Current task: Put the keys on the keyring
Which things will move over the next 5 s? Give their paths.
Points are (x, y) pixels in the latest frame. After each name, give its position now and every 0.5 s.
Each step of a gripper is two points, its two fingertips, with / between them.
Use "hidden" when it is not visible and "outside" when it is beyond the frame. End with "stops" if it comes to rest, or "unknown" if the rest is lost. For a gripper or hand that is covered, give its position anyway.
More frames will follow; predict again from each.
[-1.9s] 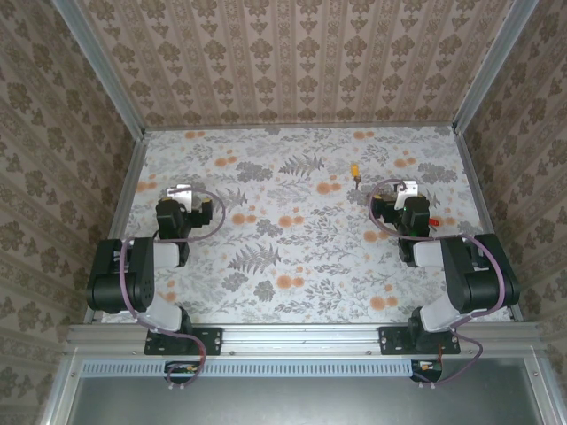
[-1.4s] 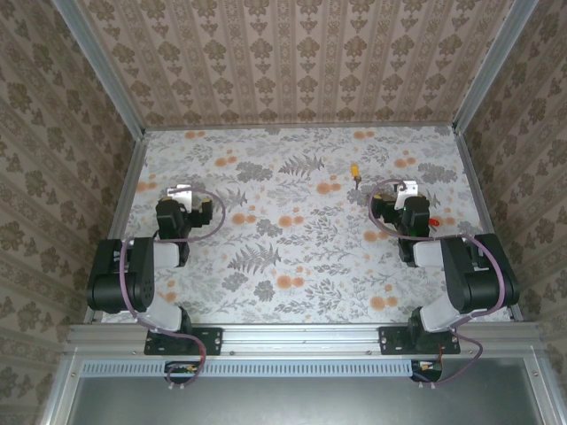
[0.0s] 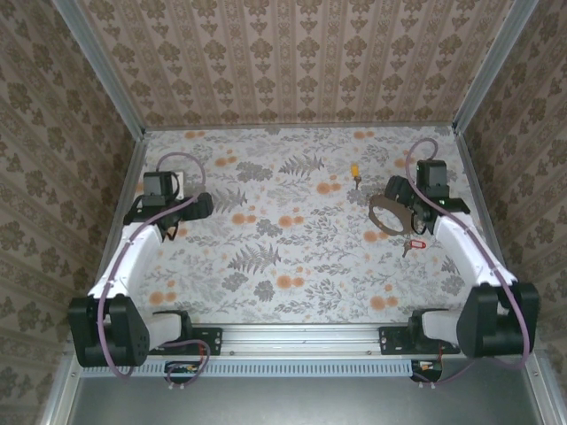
key with yellow tag: (356, 175) (355, 176) (354, 177) (353, 177) (340, 204) (327, 230) (319, 246) (319, 246) (315, 251) (293, 268) (285, 271)
robot's left gripper: (174, 207)/(205, 202) (188, 211)/(219, 210) (200, 212)/(231, 219) (191, 211)/(222, 219) (191, 211)/(222, 219) (195, 212)/(226, 221) (201, 206)/(232, 217) (202, 205)/(233, 217) (205, 206)/(236, 218) (208, 207)/(238, 220) (211, 208)/(241, 222)
robot's right gripper: (395, 187)/(422, 197) (369, 185)/(386, 192) (356, 176)/(366, 180) (356, 176)/(358, 177) (337, 204)/(340, 204) (323, 243)/(330, 242) (320, 240)/(326, 240) (318, 243)/(326, 243) (317, 244)/(319, 244) (294, 261)/(295, 261) (281, 261)/(286, 261)

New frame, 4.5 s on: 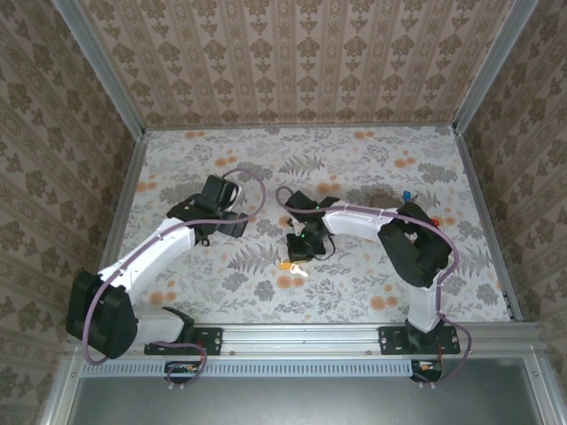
key with yellow tag: (293, 268) (285, 271) (279, 273) stops
large metal keyring with tagged keys: (393, 215) (393, 215) (393, 215) (393, 215) (386, 221) (369, 241) stops
robot's left gripper: (208, 207)/(238, 220) (211, 208)/(241, 222) (212, 209)/(242, 223) (213, 210)/(243, 223) (213, 210)/(243, 223) (216, 210)/(245, 224) (224, 214)/(252, 230) (233, 216)/(259, 233) (235, 216)/(261, 234) (237, 216)/(263, 234) (245, 224)/(265, 249)
robot's right gripper: (294, 262)/(294, 262) (281, 261)/(286, 261) (324, 216)/(334, 218) (365, 196)/(377, 197) (354, 207)/(363, 209) (339, 249)/(349, 249) (351, 261)/(362, 261) (339, 256)/(352, 256) (351, 254)/(359, 254) (352, 241)/(361, 245) (347, 256)/(350, 260)

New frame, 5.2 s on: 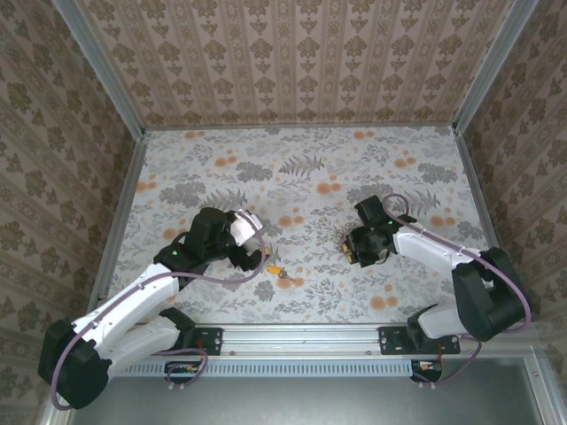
large metal keyring with tagged keys: (366, 242) (365, 242) (364, 241) (364, 240) (363, 239) (361, 239) (351, 242) (350, 244) (352, 251) stops
robot's left gripper: (247, 222)/(266, 249) (253, 225)/(270, 253) (253, 225)/(270, 253) (254, 223)/(271, 252) (256, 224)/(273, 252) (283, 227)/(293, 250) (312, 223)/(318, 246) (331, 222)/(333, 241) (329, 223)/(331, 237) (327, 222)/(329, 243) (331, 226)/(333, 254)
robot's right gripper: (346, 252)/(348, 257) (344, 251)/(346, 258) (342, 247)/(344, 254) (342, 244)/(342, 249) (345, 245)/(345, 246) (347, 239)/(347, 240) (343, 225)/(343, 226) (341, 235)/(341, 235) (340, 238)/(340, 238) stops

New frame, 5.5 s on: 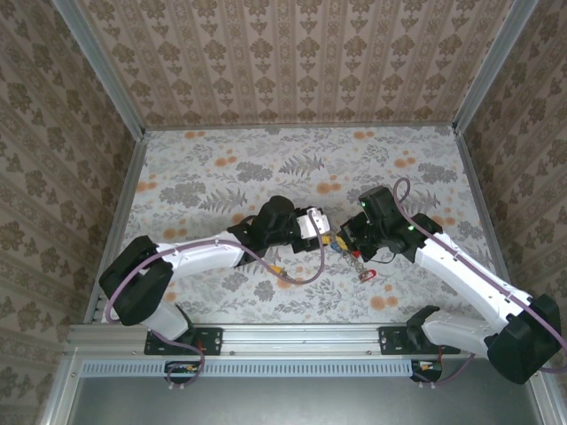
large metal keyring with tagged keys: (348, 252) (345, 252) (343, 251) (342, 251) (344, 251) (343, 250) (342, 249) (342, 250) (343, 250) (329, 246) (328, 250)
robot's left gripper: (322, 218)/(328, 237) (315, 223)/(321, 242) (326, 234)/(329, 247) (326, 228)/(328, 238) (328, 230)/(331, 242) (327, 232)/(330, 243) (327, 233)/(330, 246) (331, 232)/(332, 240) (332, 236)/(332, 237) (324, 229)/(324, 230) (320, 232)/(320, 233)
robot's right gripper: (338, 240)/(338, 241) (338, 240)/(338, 240) (333, 234)/(333, 235) (332, 237)/(333, 237) (335, 240)/(335, 240) (335, 239)/(335, 239) (333, 236)/(333, 236) (334, 236)/(334, 236) (337, 234)/(339, 241) (349, 226)/(356, 236) (332, 231)/(337, 223)

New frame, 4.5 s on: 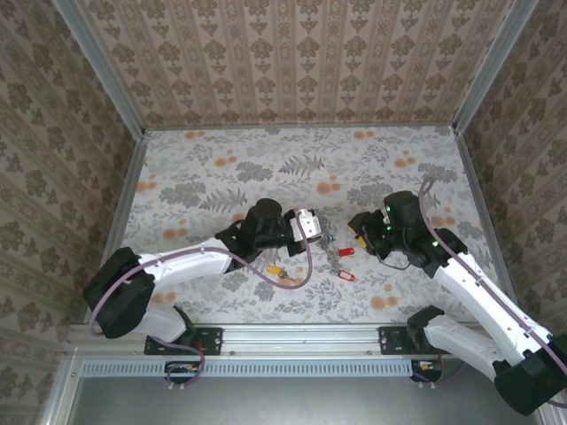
large metal keyring with tagged keys: (329, 246) (328, 250) (328, 254) (328, 257) (330, 259) (326, 256) (324, 256) (322, 257) (323, 257) (320, 253) (321, 248)
robot's left gripper: (324, 229)/(324, 230) (320, 232)/(320, 233) (324, 237)/(324, 238) (328, 239)/(328, 239) (331, 240)/(331, 241) (329, 234)/(327, 247) (319, 227)/(319, 238) (319, 229)/(319, 239) (325, 232)/(325, 239) (323, 235)/(323, 235) (324, 233)/(324, 234)
robot's right gripper: (349, 226)/(356, 237) (332, 231)/(337, 223) (335, 242)/(336, 235) (333, 244)/(334, 236) (334, 240)/(334, 240) (330, 240)/(330, 240) (324, 232)/(324, 232) (324, 236)/(324, 235) (326, 237)/(326, 237) (333, 243)/(335, 232) (335, 241)/(337, 231)

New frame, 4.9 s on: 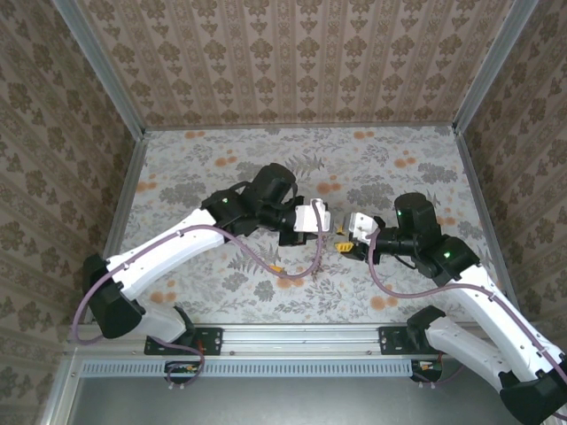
robot's left gripper: (324, 231)/(324, 232) (327, 234)/(327, 234) (330, 235)/(330, 236) (316, 225)/(316, 240) (322, 222)/(322, 233) (324, 227)/(324, 233) (321, 237)/(321, 237) (319, 237)/(319, 237) (321, 238)/(321, 239) (310, 228)/(310, 240) (314, 232)/(314, 243)
robot's right gripper: (335, 245)/(337, 233) (333, 239)/(336, 227) (332, 239)/(333, 235) (329, 235)/(329, 235) (326, 232)/(326, 231) (324, 233)/(325, 232) (328, 240)/(329, 233) (326, 243)/(328, 234) (323, 239)/(323, 238) stops

